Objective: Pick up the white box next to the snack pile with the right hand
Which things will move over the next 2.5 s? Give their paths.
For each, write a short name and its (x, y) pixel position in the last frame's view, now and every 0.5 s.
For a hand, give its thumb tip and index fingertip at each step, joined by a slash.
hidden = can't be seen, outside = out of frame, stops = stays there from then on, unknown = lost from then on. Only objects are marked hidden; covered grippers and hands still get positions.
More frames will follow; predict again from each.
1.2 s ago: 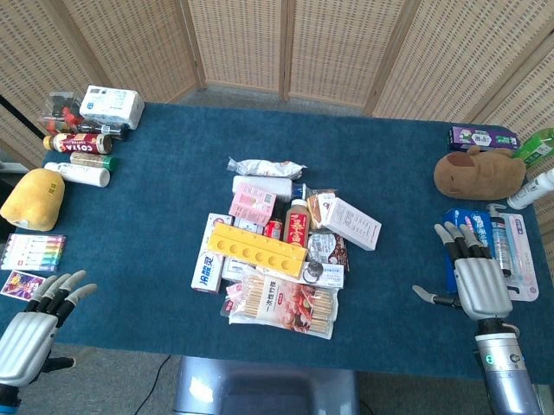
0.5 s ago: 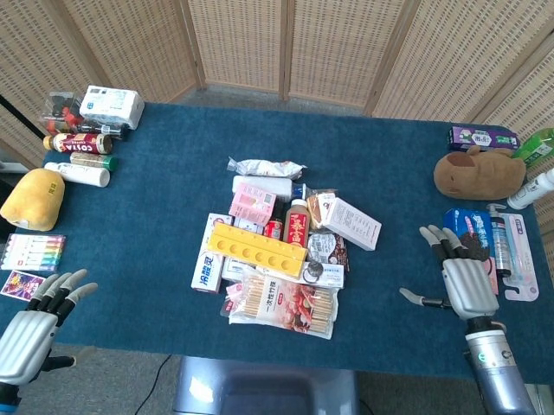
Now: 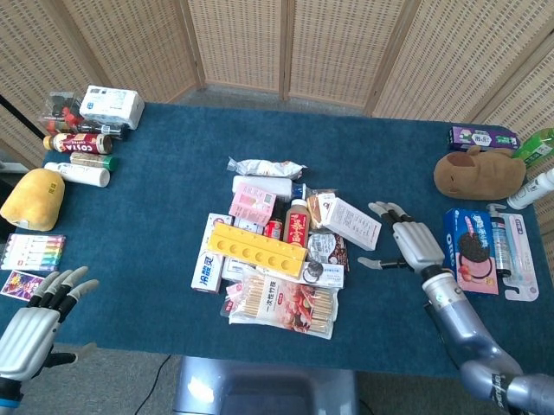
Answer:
white box with printed text: (351, 223) (351, 223) (351, 223) (354, 224) (366, 221) (373, 209)
right hand: (358, 259)/(370, 205) (341, 237)/(351, 193) (338, 234)/(350, 194) (337, 233)/(347, 193) (347, 227)/(360, 188) (352, 215)/(370, 172)

